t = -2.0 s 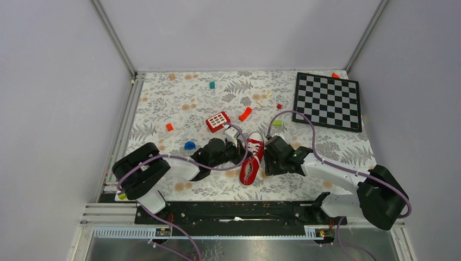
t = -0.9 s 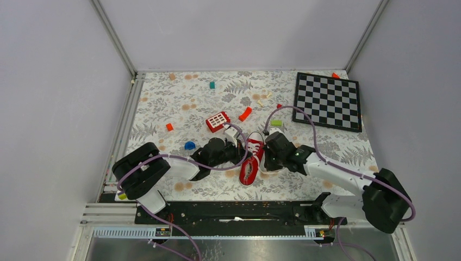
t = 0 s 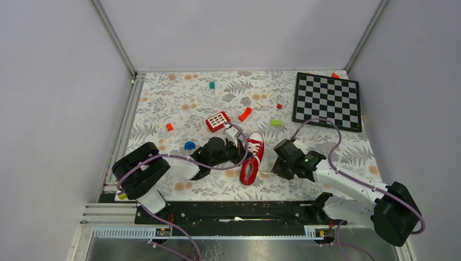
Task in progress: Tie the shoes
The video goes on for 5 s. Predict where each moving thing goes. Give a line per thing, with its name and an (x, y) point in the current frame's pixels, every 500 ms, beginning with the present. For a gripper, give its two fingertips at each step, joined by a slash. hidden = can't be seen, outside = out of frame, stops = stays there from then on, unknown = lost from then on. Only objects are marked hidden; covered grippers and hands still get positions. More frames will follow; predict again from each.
robot's right gripper: (272, 170)/(278, 173) (275, 170)/(280, 175) (277, 164)/(277, 164) (267, 139)/(267, 139) (247, 130)/(247, 130) (246, 132)/(246, 132) (244, 136)/(244, 136) (239, 140)/(239, 140) (248, 151)/(248, 151) (270, 149)/(270, 149) (281, 163)/(289, 168)

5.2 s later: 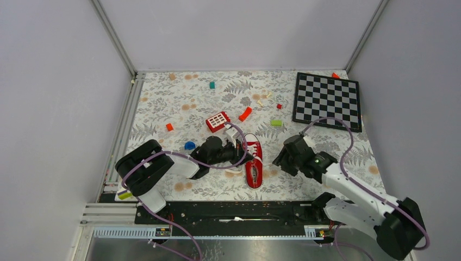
robot's right gripper: (274, 162)/(281, 167) (265, 162)/(270, 169) (271, 163)/(275, 169) (272, 160)/(275, 165) (271, 159)/(275, 165) (270, 159)/(272, 164) (270, 157)/(270, 157) (253, 134)/(253, 134) (244, 137)/(244, 137) (244, 141)/(244, 141) (250, 148)/(250, 148)

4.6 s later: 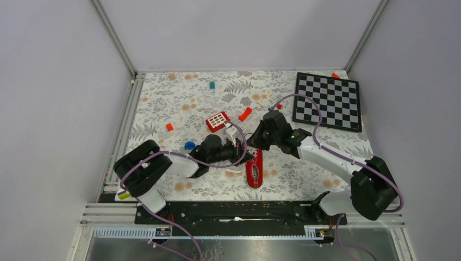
robot's left gripper: (254, 156)/(254, 156) (254, 156)/(254, 156) (254, 157)/(254, 157) (249, 155)/(252, 158) (240, 158)/(245, 162) (244, 163)/(244, 163) (243, 153)/(243, 153) (240, 151)/(240, 151) (241, 144)/(241, 144) stops
robot's right gripper: (246, 143)/(246, 143) (251, 148)/(251, 148) (253, 144)/(253, 144) (262, 144)/(262, 144) (262, 144)/(262, 144) (262, 144)/(262, 144) (254, 138)/(254, 138) (242, 144)/(242, 144) (242, 156)/(242, 156) (243, 157)/(247, 157) (265, 147)/(273, 150)

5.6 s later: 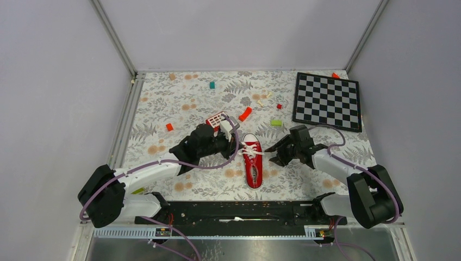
robot's right gripper: (266, 151)/(270, 158) (262, 146)/(264, 154) (262, 150)/(263, 153) (263, 139)/(263, 139) (245, 139)/(245, 139) (245, 153)/(245, 153) (245, 156)/(250, 157) (265, 145)/(272, 146) (241, 173)/(248, 169) (234, 172)/(241, 168) (233, 172)/(240, 168)

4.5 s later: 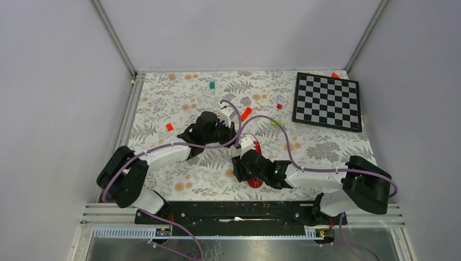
robot's left gripper: (240, 139)/(240, 139) (242, 142)/(242, 142) (242, 139)/(242, 139) (242, 138)/(242, 138) (241, 141)/(241, 141) (242, 146)/(242, 146) (247, 152)/(247, 152) (242, 143)/(242, 143) (239, 139)/(239, 139) stops
robot's right gripper: (234, 172)/(241, 168) (233, 172)/(240, 167) (234, 176)/(238, 173) (240, 176)/(240, 176) (248, 162)/(248, 162) (266, 151)/(266, 151) (277, 160)/(277, 160) (274, 164)/(274, 164) (278, 170)/(278, 170) (285, 173)/(285, 173) (277, 180)/(279, 179)

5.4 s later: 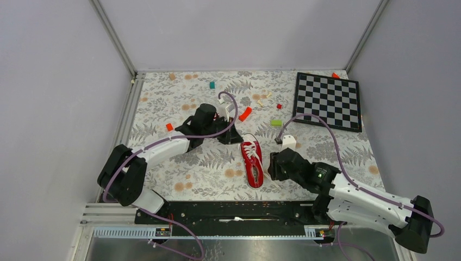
robot's right gripper: (269, 170)/(276, 168) (259, 156)/(263, 156) (256, 157)/(256, 157) (254, 158)/(254, 158) (253, 155)/(253, 155) (252, 155)/(252, 155) (252, 154)/(255, 154) (253, 156)/(259, 154) (252, 156)/(256, 154) (249, 153)/(252, 152) (253, 150)/(253, 150)

